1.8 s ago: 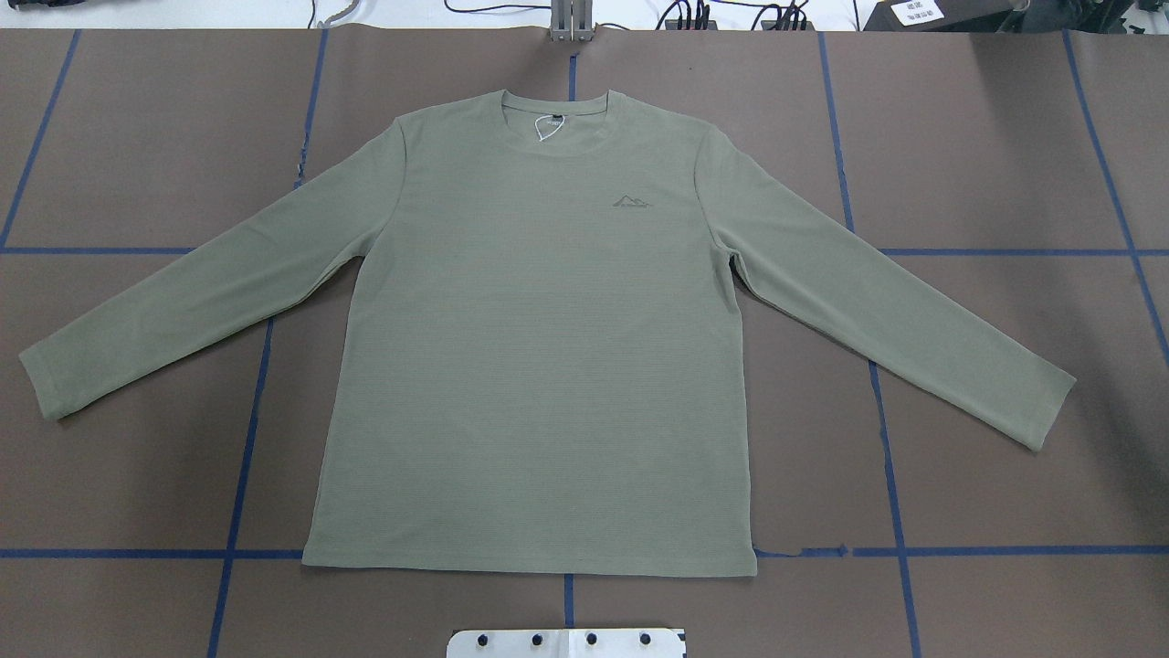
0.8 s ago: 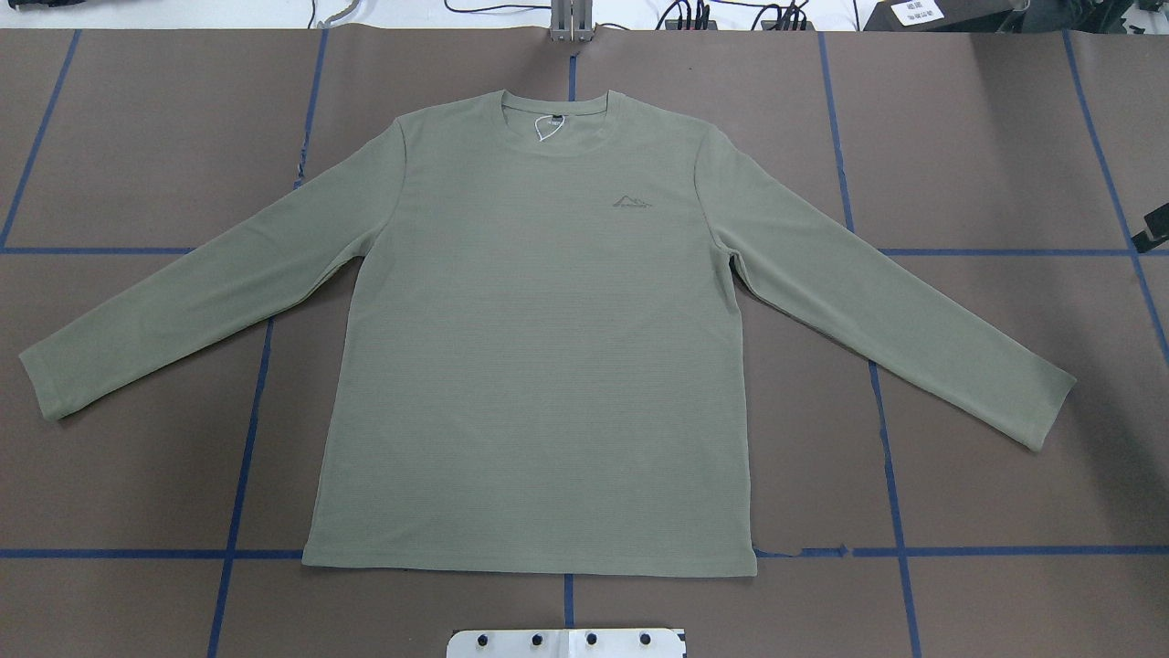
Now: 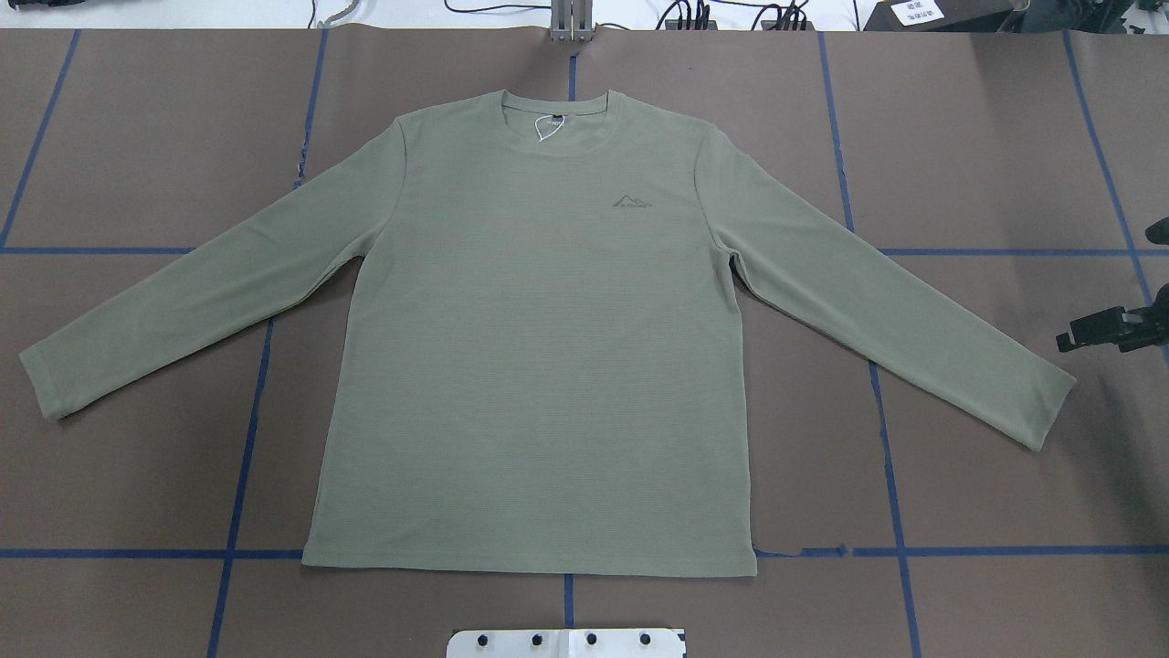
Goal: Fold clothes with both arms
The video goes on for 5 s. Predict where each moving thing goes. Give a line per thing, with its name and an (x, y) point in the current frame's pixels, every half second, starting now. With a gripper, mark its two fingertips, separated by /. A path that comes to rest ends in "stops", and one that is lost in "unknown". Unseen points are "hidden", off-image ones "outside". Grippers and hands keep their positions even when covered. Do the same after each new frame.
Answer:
green long-sleeve shirt: (539, 333) (539, 333) (539, 333) (539, 333) (538, 333) (534, 332) (523, 328) (509, 330) (504, 332) stops
robot's right gripper: (1059, 345)/(1115, 345) (1044, 360)/(1097, 362) (1041, 370)/(1083, 371) (1046, 375)/(1068, 376) (1049, 375)/(1050, 375) (991, 328)/(992, 328) (831, 225)/(832, 225) (679, 129)/(680, 130) (492, 118)/(493, 119) (413, 179)/(414, 180) (372, 213)/(374, 214)

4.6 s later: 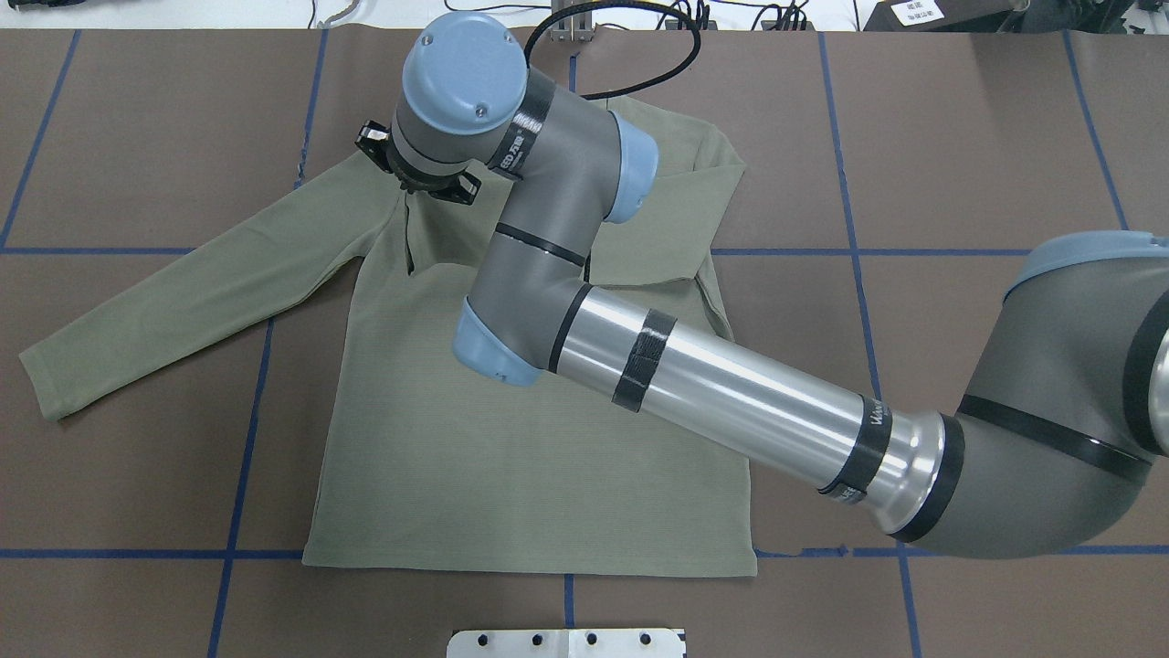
robot's left gripper: outside outside outside outside outside outside outside outside outside/(16, 323) outside/(40, 348) (6, 350)/(48, 360)
robot's right gripper: (406, 185)/(408, 186) (371, 215)/(372, 215) (360, 202)/(362, 203) (351, 194)/(352, 194) (328, 171)/(347, 182) (332, 135)/(387, 169) (520, 99)/(573, 139) (661, 99)/(709, 136) (700, 104)/(751, 136) stops

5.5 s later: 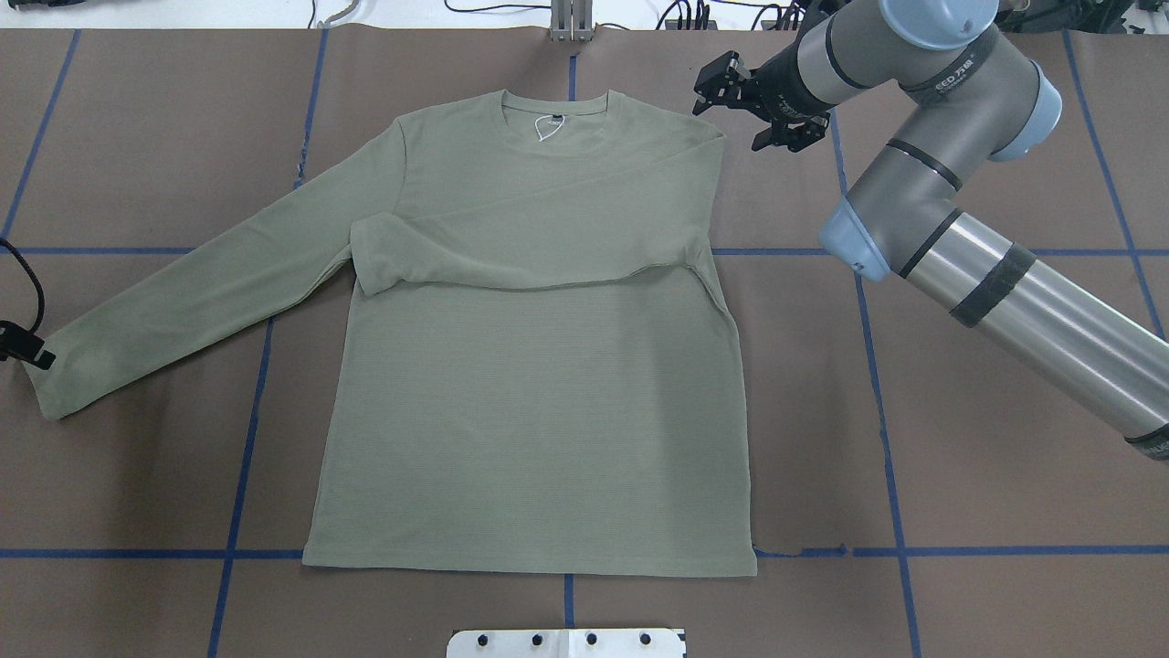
robot's left gripper: (7, 356)/(46, 364) (14, 357)/(48, 365) (36, 356)/(43, 358) (42, 353)/(47, 354) (29, 351)/(56, 357) (25, 351)/(52, 357) (14, 354)/(49, 362) (12, 357)/(48, 365) (31, 358)/(44, 360) (75, 338)/(76, 339) (228, 250)/(230, 250)
robot's right gripper: (697, 110)/(751, 143) (696, 112)/(750, 145) (698, 114)/(752, 147) (700, 116)/(754, 148) (699, 116)/(753, 149) (696, 116)/(750, 149) (693, 116)/(747, 149) (690, 119)/(745, 152) (690, 124)/(745, 157) (692, 128)/(747, 160) (758, 102)/(813, 135)

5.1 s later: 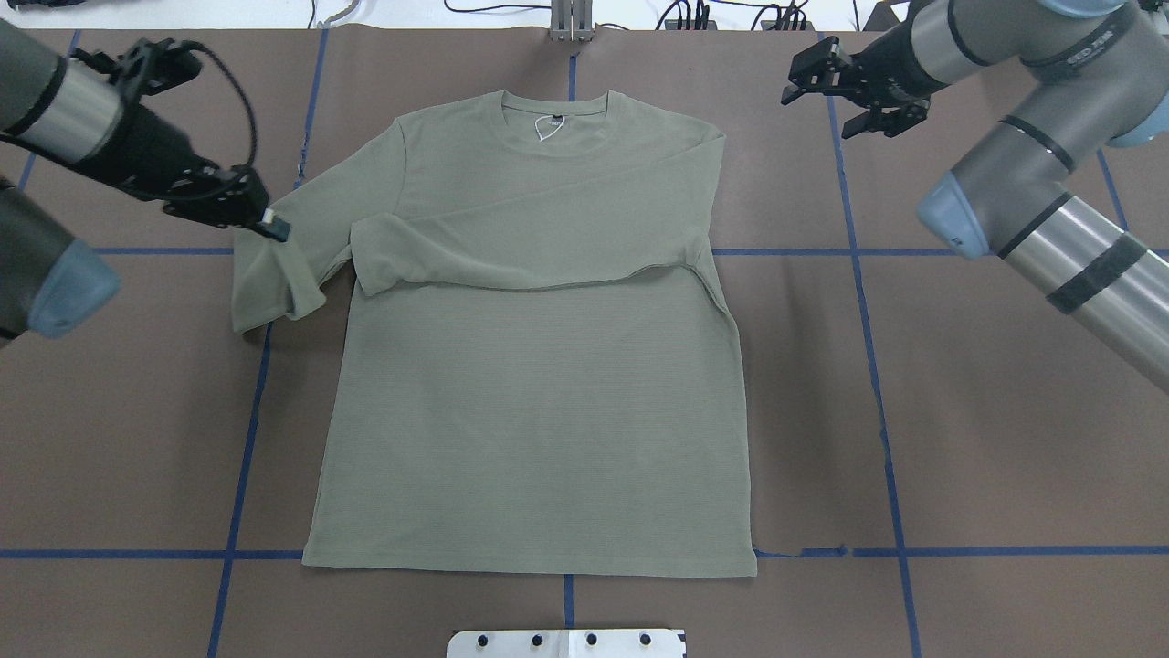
robot's left gripper: (284, 235)/(287, 234) (509, 154)/(512, 153) (666, 184)/(669, 183) (688, 205)/(690, 204) (697, 203)/(713, 196) (666, 214)/(720, 185) (544, 227)/(590, 201) (468, 228)/(511, 203) (454, 231)/(497, 206) stops
robot's right gripper: (785, 100)/(840, 131) (849, 106)/(904, 135) (884, 102)/(939, 129) (901, 99)/(956, 125) (899, 98)/(954, 124) (820, 134)/(876, 160) (747, 275)/(803, 307) (704, 450)/(764, 481) (702, 533)/(761, 567) (712, 544)/(767, 577) (719, 548)/(759, 573)

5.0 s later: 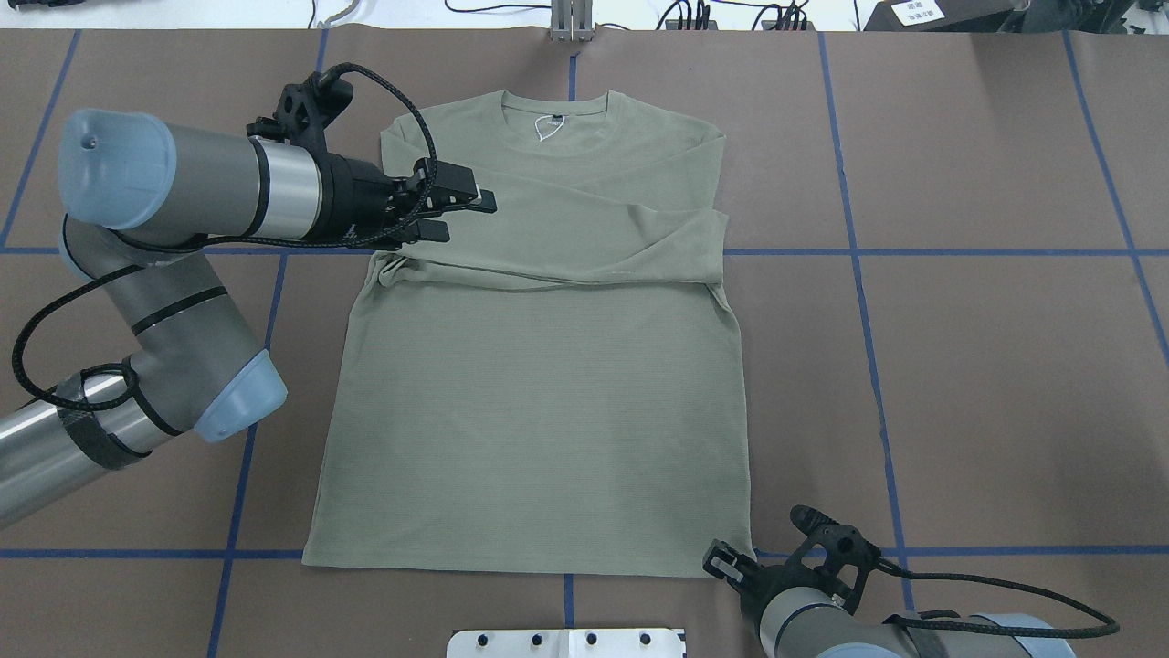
green long-sleeve shirt: (544, 345) (544, 345) (544, 345) (544, 345) (544, 345) (544, 345) (544, 345) (544, 345) (548, 352) (553, 375) (554, 360)
robot's left gripper: (449, 231)/(492, 205) (447, 235)/(491, 208) (428, 312)/(478, 283) (336, 450)/(392, 426) (292, 526)/(350, 501) (288, 548)/(340, 527) (294, 555)/(336, 539) (309, 557)/(328, 550) (335, 573)/(337, 572) (352, 649)/(355, 648) (346, 541)/(349, 540)
robot's right gripper: (718, 548)/(760, 573) (742, 557)/(744, 558) (733, 554)/(736, 556) (729, 552)/(732, 554) (729, 553)/(731, 555) (728, 552)/(731, 554) (727, 552)/(730, 554) (725, 552)/(728, 554) (730, 551)/(733, 553) (765, 567)/(768, 569) (772, 504)/(775, 506)

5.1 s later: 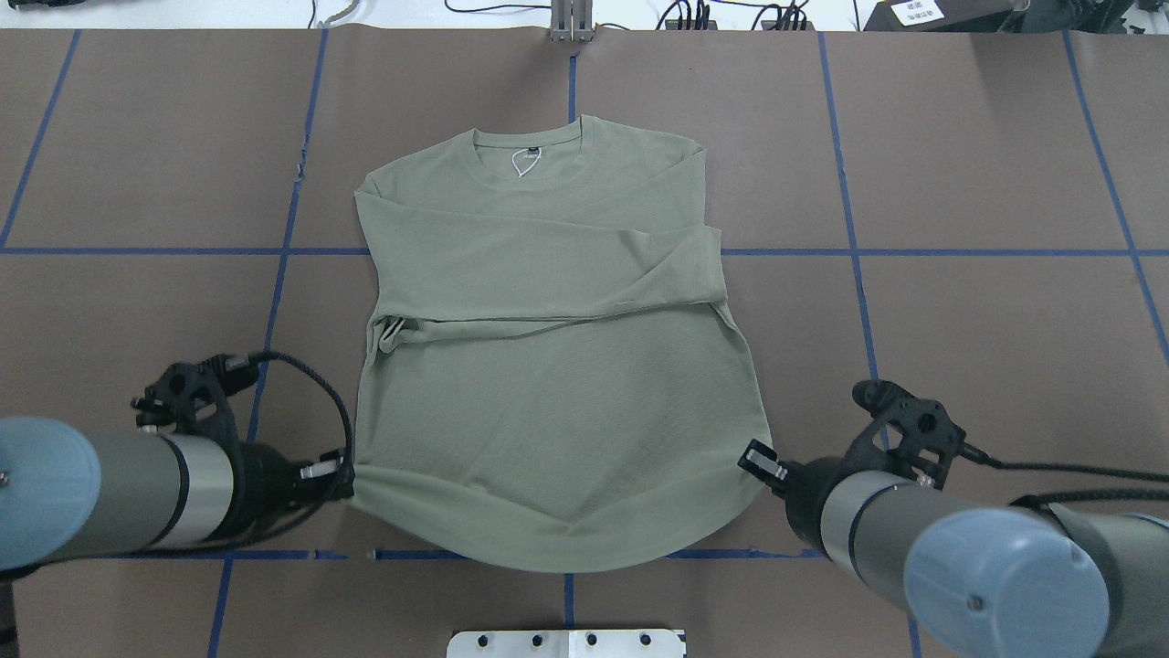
green long-sleeve shirt: (553, 349) (552, 296) (550, 263) (546, 255) stops
robot's left gripper: (346, 492)/(348, 491) (340, 325)/(342, 324) (319, 226)/(322, 226) (331, 188)/(333, 187) (336, 171)/(338, 171) (335, 169)/(337, 168) (329, 163)/(347, 159) (346, 147)/(376, 136) (365, 136)/(389, 125) (340, 143)/(396, 120) (336, 145)/(393, 121)
robot's right gripper: (765, 471)/(768, 473) (746, 330)/(749, 332) (762, 210)/(765, 212) (734, 162)/(737, 163) (723, 160)/(725, 161) (728, 161)/(731, 162) (711, 147)/(741, 161) (693, 156)/(751, 185) (711, 251)/(766, 286) (709, 300)/(758, 334) (733, 324)/(740, 328)

